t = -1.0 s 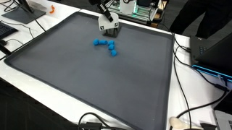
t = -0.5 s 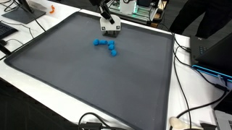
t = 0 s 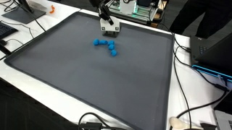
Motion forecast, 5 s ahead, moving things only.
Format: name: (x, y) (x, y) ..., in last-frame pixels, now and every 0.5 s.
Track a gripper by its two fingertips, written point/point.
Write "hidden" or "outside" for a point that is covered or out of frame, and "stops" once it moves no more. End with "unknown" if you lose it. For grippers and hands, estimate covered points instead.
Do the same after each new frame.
gripper: (113, 24)/(113, 24) (112, 25)/(112, 25) (112, 26)/(112, 26) (111, 26)/(111, 27) (111, 28)/(111, 28) (111, 28)/(111, 29) (111, 27)/(110, 29) (110, 22)/(108, 28) (111, 18)/(108, 24) (111, 12)/(110, 18) (110, 4)/(112, 9)

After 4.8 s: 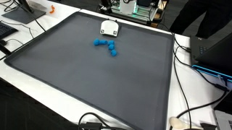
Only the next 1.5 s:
gripper: (111, 7)/(111, 13) outside/(114, 4) outside outside

